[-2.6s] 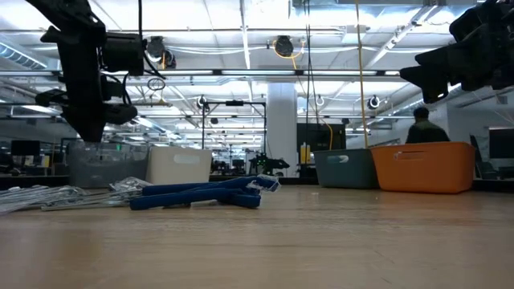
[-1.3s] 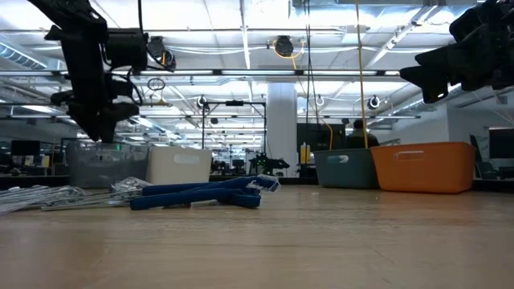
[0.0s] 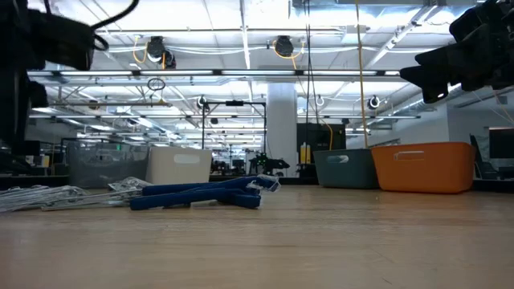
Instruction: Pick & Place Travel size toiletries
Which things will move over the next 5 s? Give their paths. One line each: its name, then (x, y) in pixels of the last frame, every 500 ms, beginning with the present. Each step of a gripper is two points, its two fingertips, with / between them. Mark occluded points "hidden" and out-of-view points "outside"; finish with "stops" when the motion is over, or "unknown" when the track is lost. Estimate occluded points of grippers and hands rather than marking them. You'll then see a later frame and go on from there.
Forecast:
clear-wrapped toiletry packet: (28, 193) (28, 193) (45, 193) (73, 193) (84, 193) (84, 193) (84, 193) (82, 193) (80, 193) (73, 194) (85, 162)
clear-wrapped toiletry packet: (128, 187) (128, 187) (128, 187) (139, 188) (146, 188) stops
clear-wrapped toiletry packet: (135, 185) (135, 185) (136, 185) (153, 186) (165, 187) stops
clear-wrapped toiletry packet: (56, 196) (56, 196) (76, 195) (103, 195) (112, 194) stops
long clear plastic packet: (32, 200) (32, 200) (45, 201) (62, 202) (67, 202) stops
flat clear plastic packet: (90, 201) (90, 201) (104, 201) (120, 201) (124, 201) stops
blue disposable razor: (201, 189) (201, 189) (201, 189) (214, 190) (223, 190) stops
robot's left gripper: (22, 146)/(15, 135) outside (3, 209)/outside (75, 205)/(76, 203) (104, 200)/(103, 199) (117, 196)/(118, 195) (119, 196)/(118, 194) (118, 196)/(114, 197) (93, 201)/(100, 199) (78, 203)/(79, 203) (108, 160)/(109, 159)

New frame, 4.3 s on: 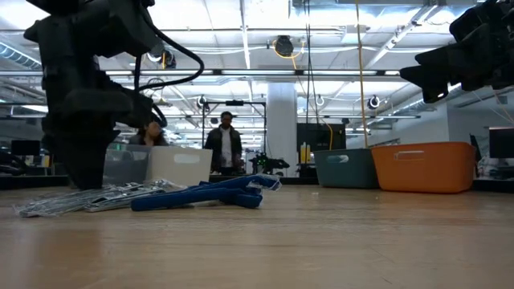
clear-wrapped toiletry packet: (79, 193) (64, 194) (100, 145) (124, 117) (133, 114) (119, 150) (108, 178) (108, 178) (108, 178) hidden (108, 178)
clear-wrapped toiletry packet: (146, 188) (146, 188) (146, 188) (146, 188) (146, 188) (146, 188) (146, 188) (146, 188) (146, 188) (149, 188) (161, 191)
clear-wrapped toiletry packet: (165, 187) (165, 187) (165, 187) (165, 187) (165, 187) (165, 187) (165, 187) (165, 187) (165, 187) (169, 187) (191, 189)
blue disposable razor: (223, 190) (223, 190) (223, 190) (223, 190) (223, 190) (223, 190) (223, 190) (223, 190) (223, 190) (227, 190) (245, 191)
robot's left gripper: (82, 203)/(85, 202) (80, 193)/(81, 193) (147, 110)/(148, 109) (159, 79)/(160, 78) (137, 100)/(138, 100) (119, 110)/(126, 111) (119, 117)/(134, 116) (171, 112)/(173, 107) (148, 180)/(137, 181) (149, 205)/(133, 209) (151, 207)/(143, 209)

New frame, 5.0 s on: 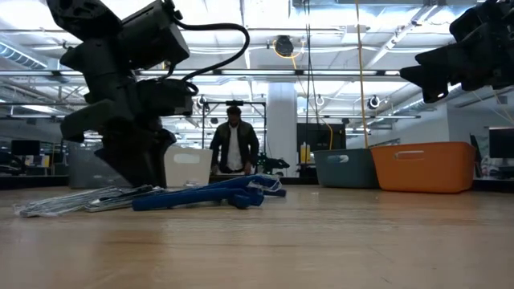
clear-wrapped toiletry packet: (161, 191) (158, 169) (156, 146) (143, 133) (122, 125) (102, 117) (98, 172) (99, 174) stops
blue disposable razor: (245, 191) (255, 191) (265, 192) stops
robot's left gripper: (151, 207)/(143, 209) (152, 206)/(150, 207) (163, 159)/(162, 158) (165, 112)/(168, 110) (137, 106)/(140, 105) (104, 113)/(108, 112) (93, 124)/(100, 124) (93, 124)/(100, 124) (148, 108)/(153, 106) (203, 100)/(209, 93) (236, 140)/(230, 141)

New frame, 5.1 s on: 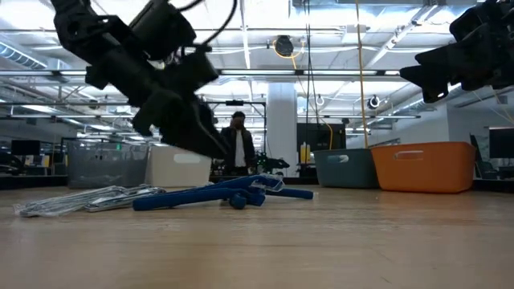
robot's left gripper: (234, 152)/(228, 154) (211, 182)/(202, 188) (207, 184)/(209, 185) (209, 167)/(223, 160) (206, 166)/(222, 159) (191, 197)/(208, 193) (143, 202)/(152, 206) (190, 180)/(202, 181) (197, 175)/(210, 176) (194, 200)/(208, 202) (182, 203)/(192, 206)

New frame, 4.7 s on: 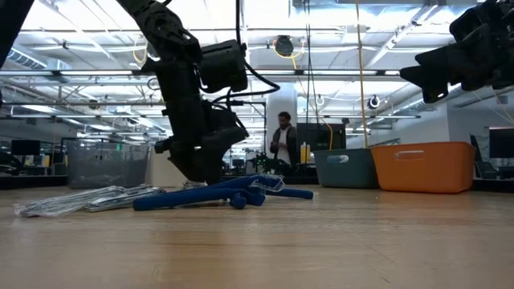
clear-wrapped toiletry packet: (198, 188) (207, 188) (205, 147) (161, 104) (106, 115) (89, 140) (89, 158) (90, 174) stops
robot's left gripper: (187, 201)/(200, 204) (190, 204)/(194, 205) (215, 163)/(217, 163) (175, 86)/(177, 86) (106, 117)/(110, 116) (95, 129)/(101, 129) (96, 129)/(102, 129) (91, 129)/(108, 128) (125, 119)/(143, 111) (146, 125)/(156, 107) (130, 170)/(134, 162)

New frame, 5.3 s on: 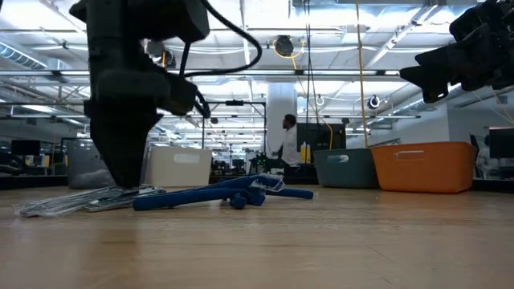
clear-wrapped toiletry packet: (119, 196) (98, 194) (95, 193) (96, 194) (103, 195) (120, 180) (148, 101) (148, 106) (129, 114) (111, 123) (112, 132)
long clear plastic packet: (67, 202) (55, 203) stops
robot's left gripper: (125, 187)/(133, 187) (77, 195)/(86, 204) (92, 196)/(98, 204) (96, 201)/(105, 206) (126, 200)/(129, 202) (146, 181)/(146, 181) (182, 91)/(183, 90) (170, 90)/(170, 89) (135, 97)/(137, 96) (119, 110)/(121, 110) (115, 116)/(124, 115)

